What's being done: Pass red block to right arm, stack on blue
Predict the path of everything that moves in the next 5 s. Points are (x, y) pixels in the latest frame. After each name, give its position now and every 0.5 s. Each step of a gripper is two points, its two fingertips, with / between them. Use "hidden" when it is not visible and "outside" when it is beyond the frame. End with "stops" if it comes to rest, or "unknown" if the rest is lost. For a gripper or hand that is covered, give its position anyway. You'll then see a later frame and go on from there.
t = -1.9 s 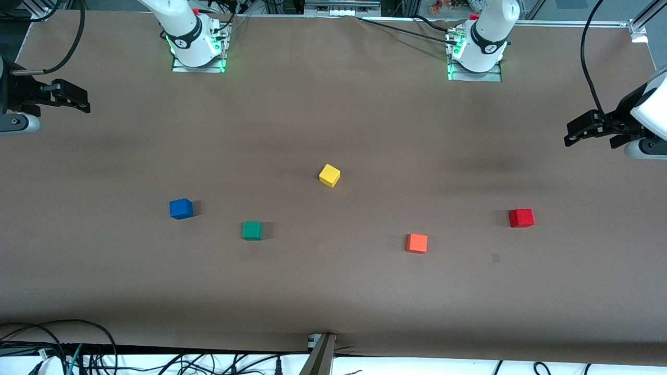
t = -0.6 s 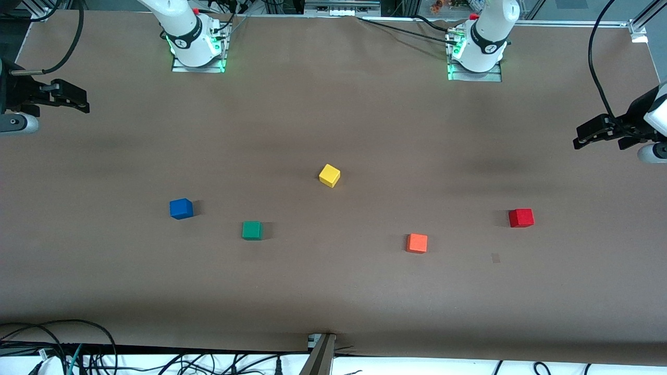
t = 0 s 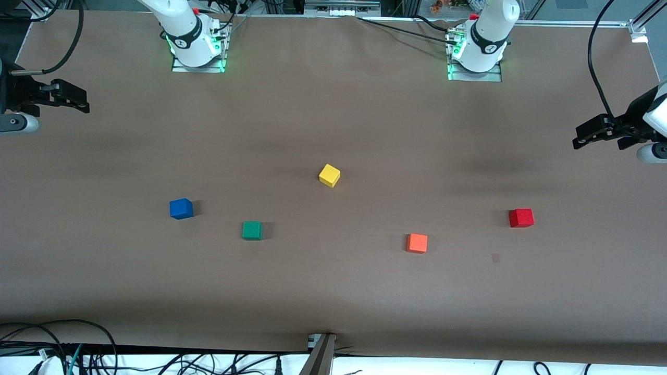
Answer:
robot's left gripper: (575, 144)/(617, 145) (575, 144)/(617, 145) (575, 144)/(617, 145) (575, 144)/(617, 145) (575, 146)/(617, 146) (566, 145)/(607, 147) (608, 134)/(659, 138) outside outside (651, 169)/(660, 200) (592, 188)/(596, 217)
robot's right gripper: (41, 113)/(86, 109) (42, 113)/(87, 109) (41, 113)/(86, 109) (41, 113)/(86, 109) (41, 113)/(86, 109) (42, 113)/(87, 109) (42, 113)/(87, 110) (42, 115)/(86, 111) (47, 124)/(91, 119) (53, 128)/(96, 124) (65, 133)/(106, 128)

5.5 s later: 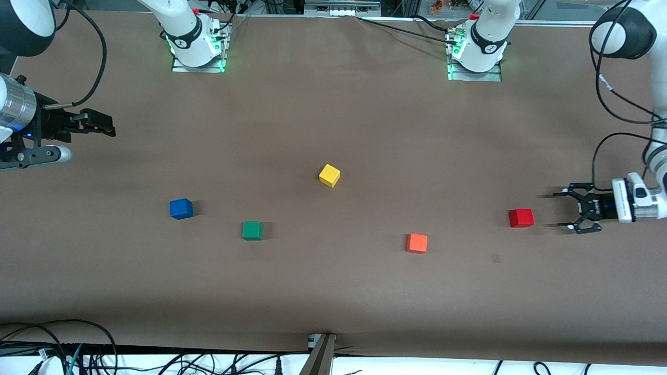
red block: (521, 218) (521, 218) (521, 218) (521, 218) (521, 217) (507, 217) (464, 217) (392, 211) (336, 213) (293, 204) (280, 195)
robot's left gripper: (554, 197)/(558, 225) (537, 201)/(541, 227) (528, 204)/(532, 230) (521, 206)/(524, 232) (518, 211)/(520, 227) (506, 212)/(507, 228) (460, 211)/(459, 227) (387, 203)/(385, 221) (333, 206)/(332, 226) (290, 194)/(290, 216) (277, 184)/(276, 206)
robot's right gripper: (72, 138)/(112, 133) (75, 144)/(115, 139) (83, 149)/(121, 144) (106, 162)/(140, 155) (131, 166)/(160, 159) (164, 175)/(186, 167) (187, 183)/(201, 177) (209, 192)/(218, 187) (236, 194)/(246, 191) (254, 196)/(267, 193) (258, 195)/(271, 193)

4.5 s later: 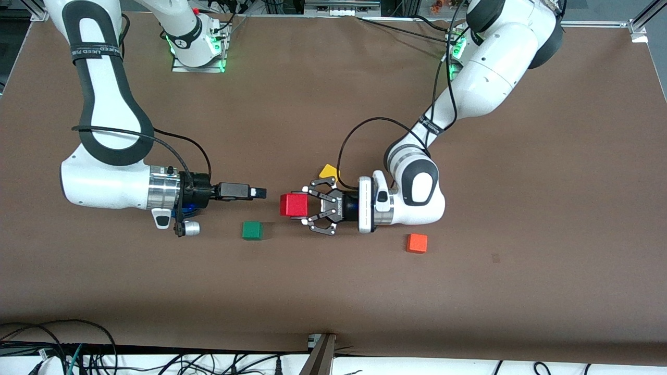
red block: (294, 205) (280, 195) (277, 194) (274, 194) (273, 194) (262, 193) (217, 192) (172, 191) (154, 201) (160, 206) (170, 208)
robot's left gripper: (292, 195)/(292, 217) (277, 184)/(277, 206) (271, 182)/(271, 204) (270, 182)/(270, 204) (269, 182)/(270, 206) (285, 186)/(287, 223) (344, 198)/(342, 233) (433, 202)/(428, 236) (507, 190)/(499, 223) (555, 179)/(548, 214) (579, 124)/(597, 164)
robot's right gripper: (253, 196)/(266, 193) (258, 195)/(270, 193) (267, 196)/(280, 194) (273, 196)/(281, 196) (272, 196)/(280, 196) (268, 198)/(276, 198) (230, 195)/(242, 193) (166, 196)/(182, 190) (137, 206)/(155, 201) (153, 213)/(170, 209) (164, 214)/(181, 210)

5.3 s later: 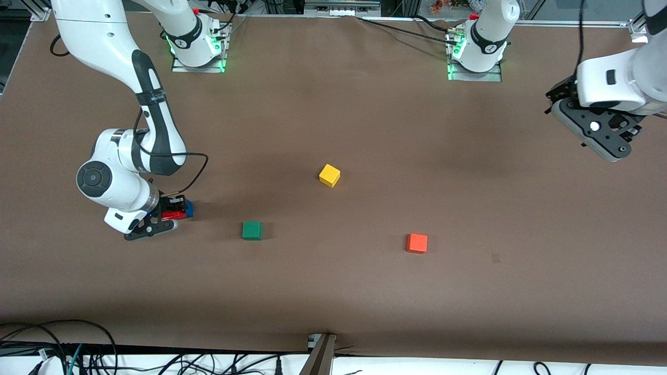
robot's left gripper: (550, 111)/(584, 141) (541, 126)/(585, 138) (551, 132)/(596, 138) (554, 134)/(597, 138) (571, 136)/(615, 138) (573, 134)/(617, 136) (563, 132)/(607, 136) stops
robot's right gripper: (165, 215)/(182, 211) (164, 215)/(181, 211) (162, 213)/(179, 209) (160, 213)/(177, 209) (165, 212)/(182, 208) (166, 212)/(183, 208) (166, 212)/(183, 208) (166, 212)/(183, 208) (155, 215)/(184, 208) (143, 203)/(175, 194) (116, 181)/(151, 171)

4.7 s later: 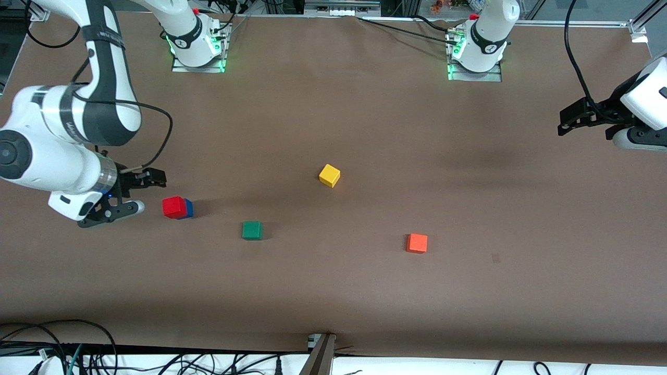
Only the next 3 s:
robot's right gripper: (130, 194)/(163, 184) (102, 168)/(139, 158) (76, 143)/(117, 130) (26, 106)/(70, 95) (40, 95)/(85, 84) (47, 91)/(92, 84) (41, 87)/(86, 84)

